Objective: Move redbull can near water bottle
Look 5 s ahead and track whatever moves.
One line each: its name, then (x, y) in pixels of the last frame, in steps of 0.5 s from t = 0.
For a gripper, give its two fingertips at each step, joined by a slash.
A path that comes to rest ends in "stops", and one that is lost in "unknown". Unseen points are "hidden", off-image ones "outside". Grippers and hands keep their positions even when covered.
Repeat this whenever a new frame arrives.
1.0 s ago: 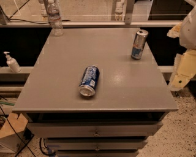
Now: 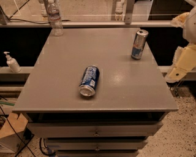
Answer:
robot gripper: (167, 80)/(171, 23) (166, 79)/(171, 23) (160, 72)/(168, 19) (154, 64)/(164, 17) (151, 59)/(160, 19) (148, 56)/(157, 20) (146, 56)/(157, 21) (140, 54)/(153, 22) (134, 53)/(149, 23) (132, 53)/(146, 29) (132, 49)/(142, 34)

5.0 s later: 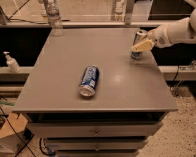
silver and blue Red Bull can: (139, 44) (138, 40) (135, 36) (129, 34) (114, 29) (97, 26) (91, 26) (88, 27) (80, 27) (74, 27) (70, 26)
robot gripper: (132, 49)/(142, 34) (132, 41)/(138, 31) (129, 37)/(135, 27) (124, 34)/(129, 24) (108, 29)/(114, 19) (91, 25)/(97, 17) (85, 25)/(90, 17) (82, 25)/(87, 18) (74, 26)/(79, 19) (68, 25)/(73, 18) (64, 25)/(69, 18)

